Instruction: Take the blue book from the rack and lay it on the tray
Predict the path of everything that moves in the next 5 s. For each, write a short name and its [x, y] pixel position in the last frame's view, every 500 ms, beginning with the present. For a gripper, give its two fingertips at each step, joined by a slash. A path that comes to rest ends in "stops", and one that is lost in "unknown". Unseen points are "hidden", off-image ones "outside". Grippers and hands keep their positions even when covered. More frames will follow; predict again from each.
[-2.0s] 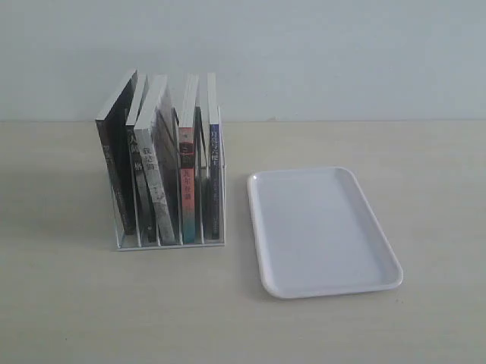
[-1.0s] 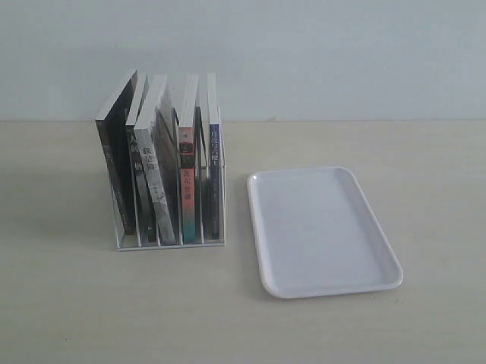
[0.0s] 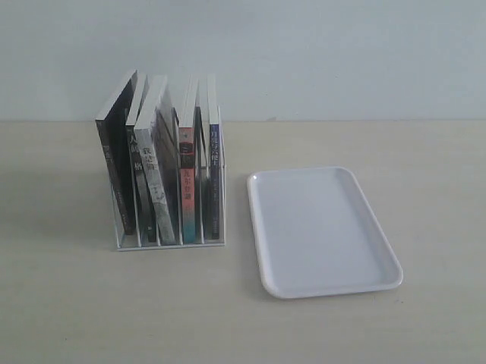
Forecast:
pink and teal book: [189, 159] [189, 159] [189, 159] [189, 159] [189, 159] [187, 160] [190, 160] [185, 116] [184, 99] [187, 102] [188, 145]
robot's right gripper: outside outside [379, 19]/[379, 19] [206, 52]/[214, 52] [160, 93]/[192, 96] [164, 125]/[194, 130] [172, 128]/[191, 131] [163, 64]/[183, 68] [166, 42]/[185, 47] [167, 47]/[186, 51] [169, 101]/[185, 103]

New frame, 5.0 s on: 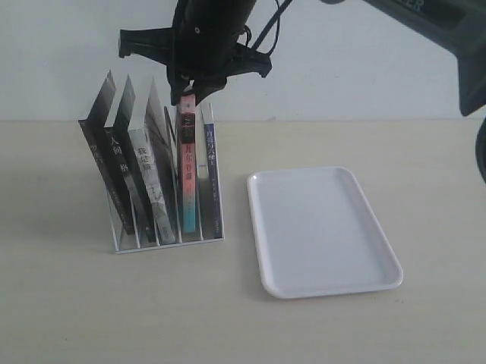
pink and teal book: [188, 145] [188, 136] [187, 155] [187, 158] [187, 158] [187, 158] [190, 159] [183, 159] stops
grey and white book: [154, 159] [154, 159] [154, 159] [154, 159] [154, 159] [154, 159] [156, 160] [157, 129] [159, 122] [161, 132] [162, 142]
robot's right gripper: [169, 101]/[185, 103] [169, 91]/[185, 93] [157, 84]/[188, 89] [139, 58]/[174, 67] [119, 72]/[155, 81] [113, 109]/[149, 114] [125, 137]/[151, 140] [134, 100]/[155, 103] [135, 37]/[157, 42] [133, 39]/[155, 43] [135, 85]/[154, 87]

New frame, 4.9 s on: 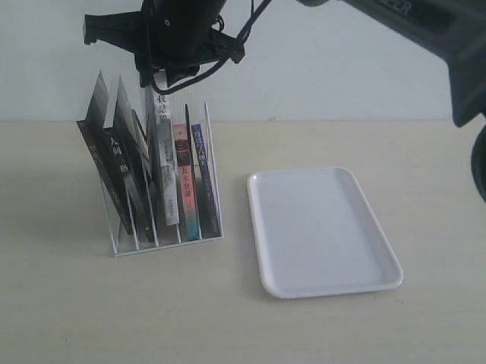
grey and white book: [162, 141] [161, 148] [154, 163] stops
robot's right gripper: [136, 82]/[155, 84] [134, 92]/[152, 94] [108, 88]/[143, 95] [165, 47]/[185, 47] [202, 61]/[203, 60] [200, 156]/[237, 145] [188, 165]/[221, 154] [184, 145]/[217, 137] [190, 132]/[223, 124] [189, 124]/[216, 119] [192, 119]/[225, 114]

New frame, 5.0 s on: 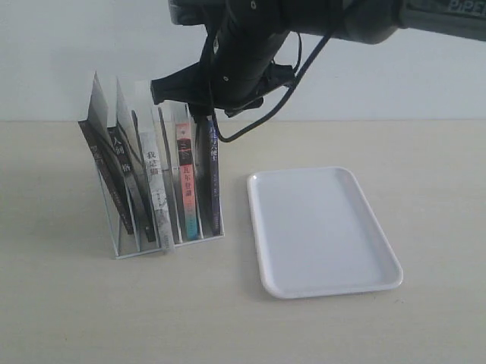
blue book with moon cover: [207, 155] [206, 136] [205, 117] [209, 83] [217, 53] [251, 20] [359, 17] [400, 95] [358, 130] [311, 150] [307, 166]
robot's right gripper: [192, 119]/[225, 114] [188, 137]/[219, 133] [197, 109]/[206, 109] [208, 14]/[219, 14] [211, 10]/[222, 10] outside outside [456, 63]/[465, 55] [350, 114]/[349, 104] [325, 136]/[325, 127] [325, 172]/[326, 164]

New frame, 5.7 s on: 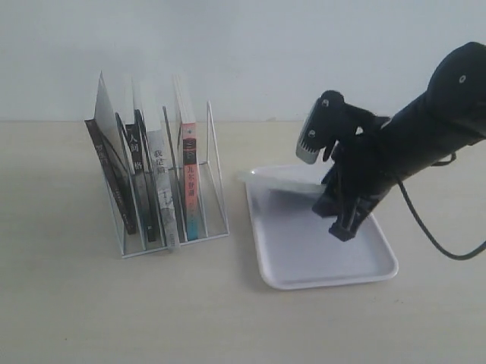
blue book with moon cover: [302, 190] [303, 222] [304, 229] stops
robot's right gripper: [317, 215]/[327, 191] [333, 219]/[350, 185] [350, 162]/[352, 161] [349, 154]/[350, 154] [351, 140]/[352, 139] outside outside outside outside outside outside

